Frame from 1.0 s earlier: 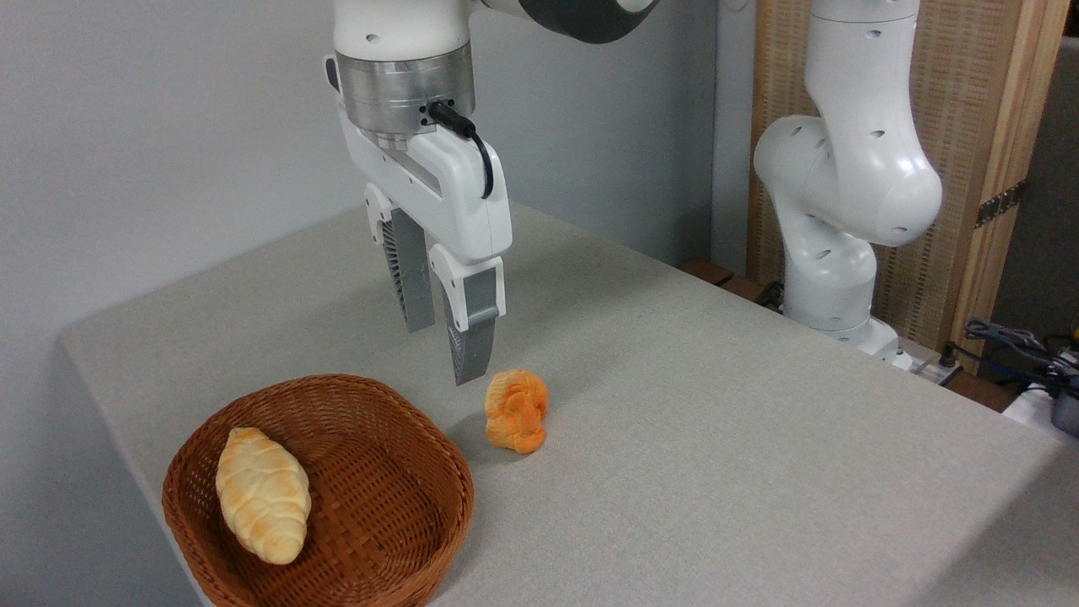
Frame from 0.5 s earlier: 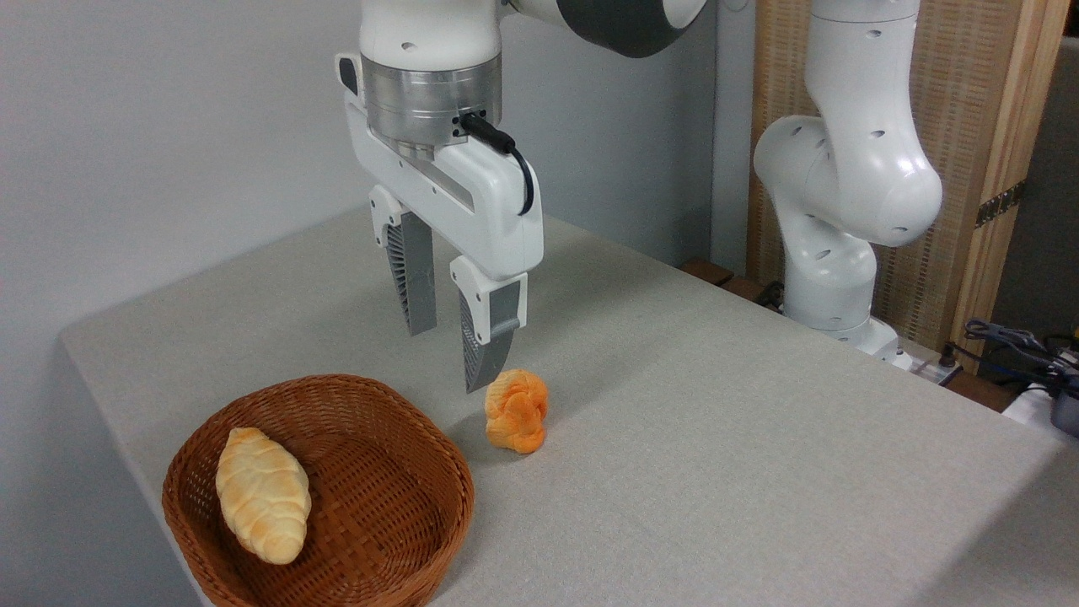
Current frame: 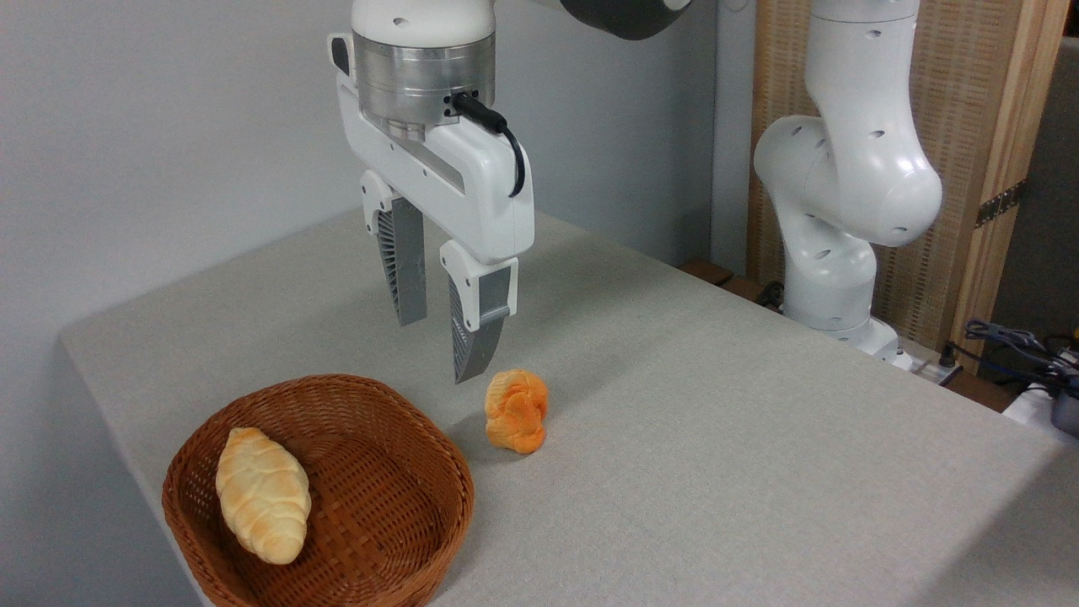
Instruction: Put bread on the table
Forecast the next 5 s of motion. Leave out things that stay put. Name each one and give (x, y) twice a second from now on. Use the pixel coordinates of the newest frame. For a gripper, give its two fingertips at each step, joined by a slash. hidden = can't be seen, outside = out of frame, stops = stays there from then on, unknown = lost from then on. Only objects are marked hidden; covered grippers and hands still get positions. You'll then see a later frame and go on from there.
white robot gripper with gray fingers: (411, 322)/(467, 379) (398, 328)/(456, 384) (384, 334)/(444, 389) (350, 348)/(420, 393) (312, 363)/(392, 398) (253, 407)/(351, 418) (230, 454)/(331, 447) (219, 489)/(315, 481) (221, 506)/(314, 497) (226, 506)/(307, 497) (229, 502)/(297, 495)

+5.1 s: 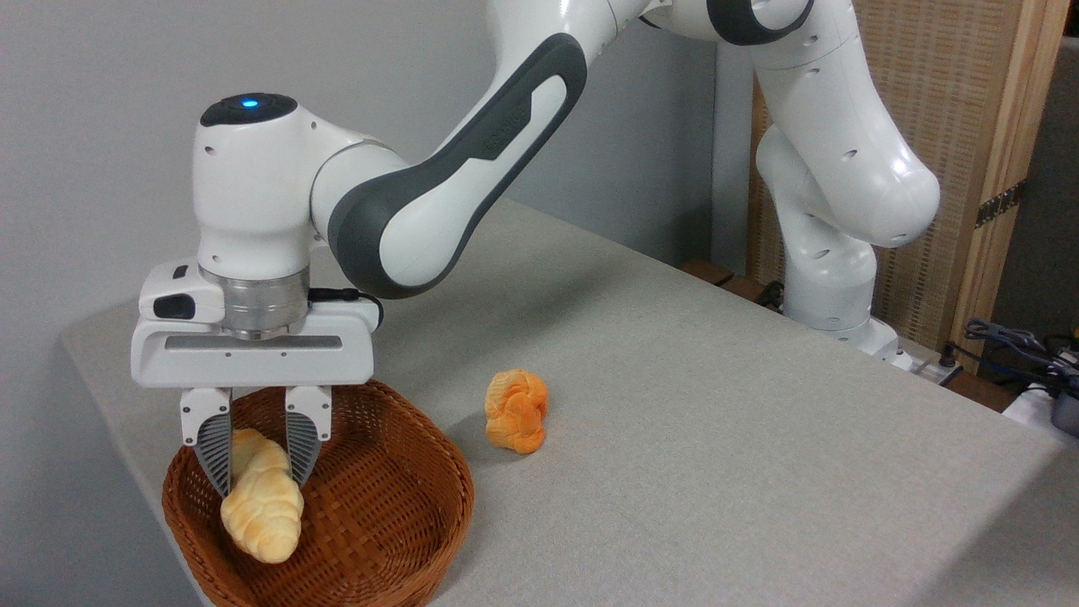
long braided bread loaf: (260, 494) (261, 478) (311, 440) (395, 398) (465, 363) (531, 363) (590, 418) (649, 473) (661, 484) stops
white robot gripper with gray fingers: (229, 501)/(295, 494) (240, 478)/(289, 474) (292, 432)/(341, 432) (381, 383)/(424, 392) (458, 349)/(491, 364) (513, 335)/(547, 359) (508, 331)/(552, 366) (503, 328)/(557, 373) (463, 342)/(524, 385) (419, 347)/(483, 387) (401, 347)/(464, 388)

